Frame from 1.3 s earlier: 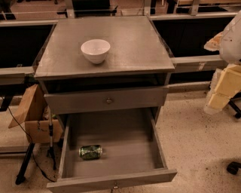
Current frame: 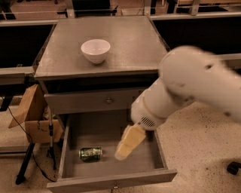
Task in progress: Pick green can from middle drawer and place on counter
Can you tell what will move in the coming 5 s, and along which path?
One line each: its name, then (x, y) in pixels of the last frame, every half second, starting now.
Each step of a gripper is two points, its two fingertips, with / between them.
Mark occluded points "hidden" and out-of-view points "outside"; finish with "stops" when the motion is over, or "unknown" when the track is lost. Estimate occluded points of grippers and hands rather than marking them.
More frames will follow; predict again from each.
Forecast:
green can: (91, 154) (91, 154) (91, 154) (91, 153) (91, 153) (91, 153) (90, 153) (90, 153) (89, 153) (91, 152) (101, 147)
robot gripper: (119, 158)/(132, 110) (113, 165)/(126, 118) (107, 172)/(119, 125) (98, 176)/(109, 131) (88, 167)/(98, 129) (82, 160)/(93, 128) (83, 162)/(94, 134) (85, 161)/(95, 139) (85, 160)/(93, 142) (88, 158)/(93, 144) (99, 155)/(104, 141)

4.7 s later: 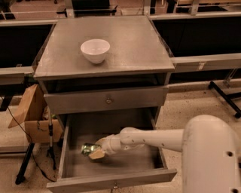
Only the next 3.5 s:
green can: (93, 150) (105, 142) (117, 129) (128, 86) (135, 53) (133, 47) (129, 51) (127, 54)
robot gripper: (90, 156)/(95, 143) (103, 150)/(109, 137) (116, 138)/(121, 123) (126, 96)/(130, 82) (133, 61)/(136, 46) (129, 55)/(133, 41) (126, 58)/(131, 45) (124, 61)/(130, 49)

